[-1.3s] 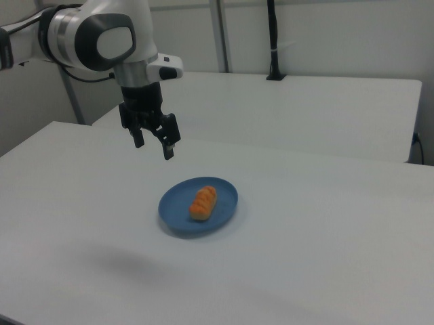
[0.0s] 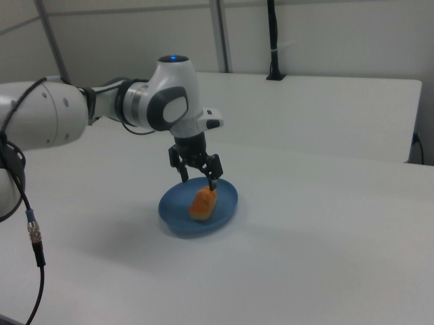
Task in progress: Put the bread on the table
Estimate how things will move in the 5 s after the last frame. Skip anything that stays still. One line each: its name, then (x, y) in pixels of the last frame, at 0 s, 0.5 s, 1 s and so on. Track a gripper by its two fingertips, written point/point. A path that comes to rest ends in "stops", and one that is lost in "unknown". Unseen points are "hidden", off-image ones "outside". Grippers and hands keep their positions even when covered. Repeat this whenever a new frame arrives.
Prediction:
golden bread loaf: (203, 203) (204, 203) (204, 204) (203, 193) (190, 168) (164, 175) (148, 223) (139, 256) (144, 267) (148, 278) (150, 282)
gripper: (212, 189)/(186, 181) (219, 205)/(195, 198) (211, 206)/(201, 204) (208, 195)/(203, 194) (196, 164)/(192, 163) (158, 166)/(155, 165) (134, 222)/(130, 220) (143, 263)/(139, 261) (150, 276)/(147, 275) (159, 283)/(139, 274) (160, 281)/(133, 269)

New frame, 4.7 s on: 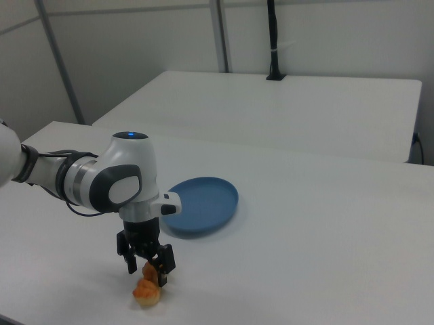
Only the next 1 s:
gripper: (161, 284)/(134, 272) (165, 252)/(138, 241) (160, 158)/(132, 148)

